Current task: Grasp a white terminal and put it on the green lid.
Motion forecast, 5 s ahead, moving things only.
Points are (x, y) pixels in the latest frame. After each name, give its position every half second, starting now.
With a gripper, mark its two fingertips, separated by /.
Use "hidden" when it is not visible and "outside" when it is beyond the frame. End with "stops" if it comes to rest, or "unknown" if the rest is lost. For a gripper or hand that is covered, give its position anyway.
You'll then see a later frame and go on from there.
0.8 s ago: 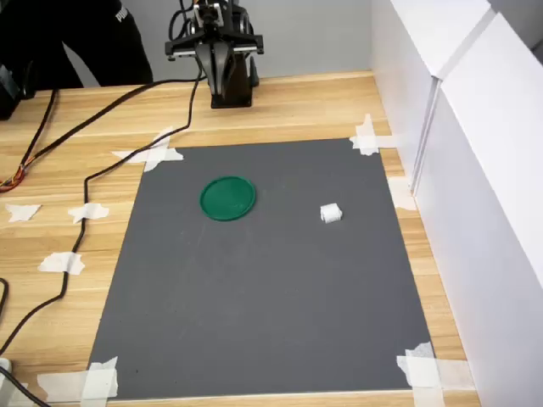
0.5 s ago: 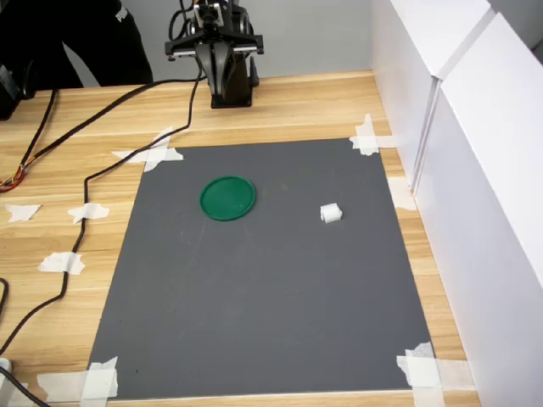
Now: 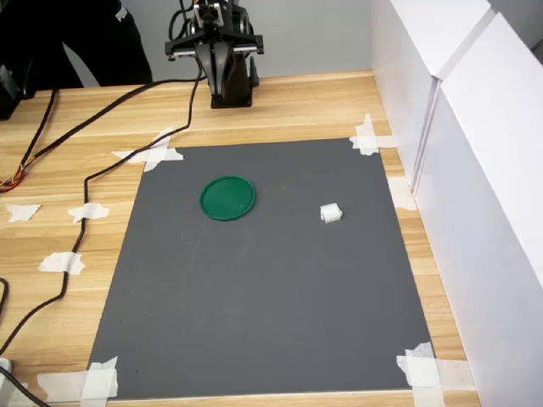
gripper: (220, 98)/(220, 98) (220, 101)/(220, 101) (223, 92)/(223, 92) (234, 83)/(234, 83) (262, 80)/(261, 81) (310, 82)/(297, 108) (329, 109)/(315, 140) (340, 158)/(328, 193) (341, 183)/(330, 218) (338, 192)/(327, 227) (336, 199)/(329, 218)

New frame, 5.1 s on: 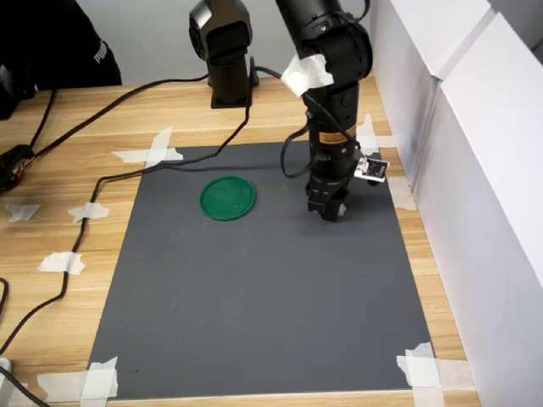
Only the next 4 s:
white terminal: (335, 210) (316, 172) (265, 169) (224, 169) (225, 177) (226, 185) (228, 189) stops
gripper: (336, 199)/(329, 217) (318, 164)/(307, 181) (235, 150)/(213, 164) (233, 163)/(215, 177) (235, 171)/(218, 186) (233, 178)/(216, 194) (232, 176)/(211, 194) (230, 150)/(228, 151) (217, 99)/(217, 99)

